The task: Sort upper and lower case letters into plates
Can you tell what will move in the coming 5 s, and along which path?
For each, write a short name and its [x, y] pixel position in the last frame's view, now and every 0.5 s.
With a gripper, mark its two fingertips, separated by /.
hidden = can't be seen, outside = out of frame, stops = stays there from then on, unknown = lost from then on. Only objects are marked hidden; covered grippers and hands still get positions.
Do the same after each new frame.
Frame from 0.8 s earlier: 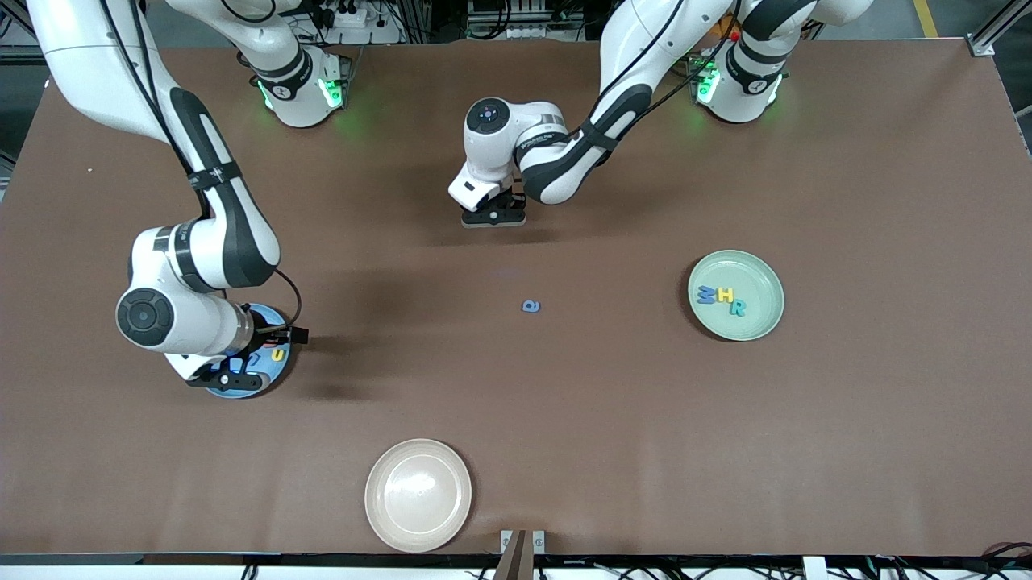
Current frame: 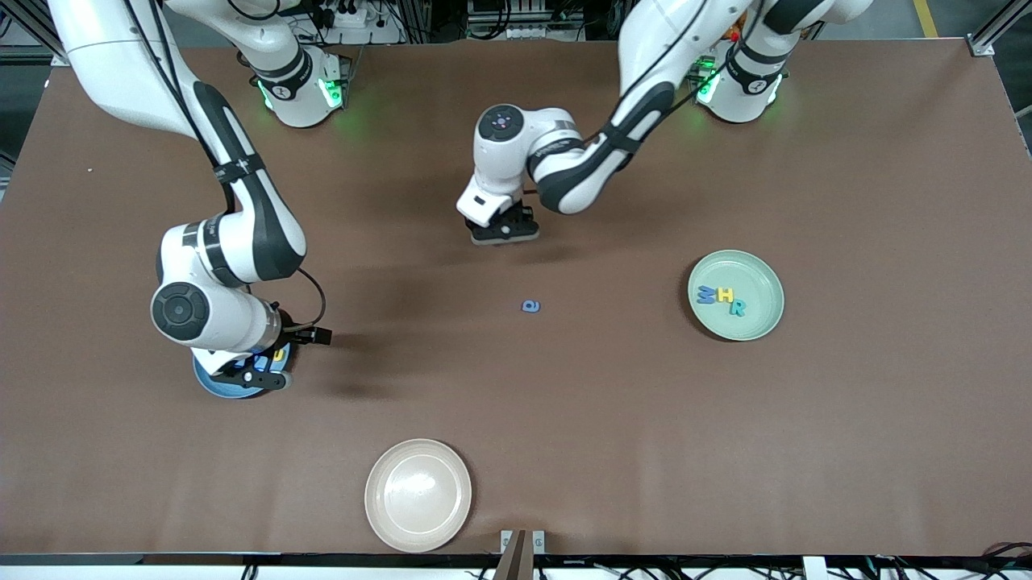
robot's left gripper: [489, 239]/[504, 237] [539, 276]/[554, 271] [646, 294]/[663, 289] [725, 301]/[742, 297] [726, 303]/[755, 295] [749, 297]/[800, 290] [779, 267]/[837, 258] [807, 240]/[871, 229] [851, 223]/[916, 211] [856, 209]/[921, 200] [855, 208]/[921, 201]
robot's right gripper: [277, 333]/[322, 338] [333, 330]/[377, 340] [414, 322]/[459, 320] [468, 297]/[506, 275] [494, 313]/[517, 279] [511, 324]/[529, 287] [517, 322]/[534, 286] [519, 326]/[535, 290] [518, 325]/[533, 294] [525, 320]/[530, 309] [517, 336]/[521, 325]

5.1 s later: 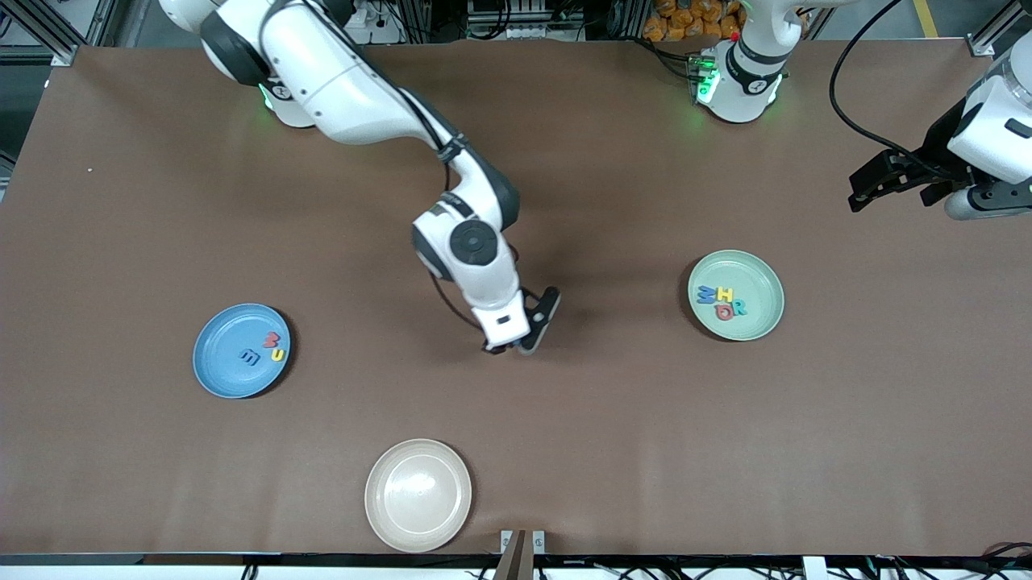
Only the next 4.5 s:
robot's left gripper: [853, 207]/[920, 201] [841, 201]/[907, 196] [837, 199]/[903, 195] [837, 199]/[903, 194] [836, 199]/[903, 194] [834, 198]/[900, 194] [838, 198]/[905, 194] [841, 197]/[908, 193] stops
robot's right gripper: [505, 345]/[511, 335] [406, 383]/[416, 372] [281, 368]/[295, 363] [228, 337]/[241, 335] [211, 333]/[244, 331] [188, 325]/[236, 324] [142, 299]/[196, 298] [87, 263]/[148, 261] [51, 230]/[118, 227] [43, 224]/[112, 220]

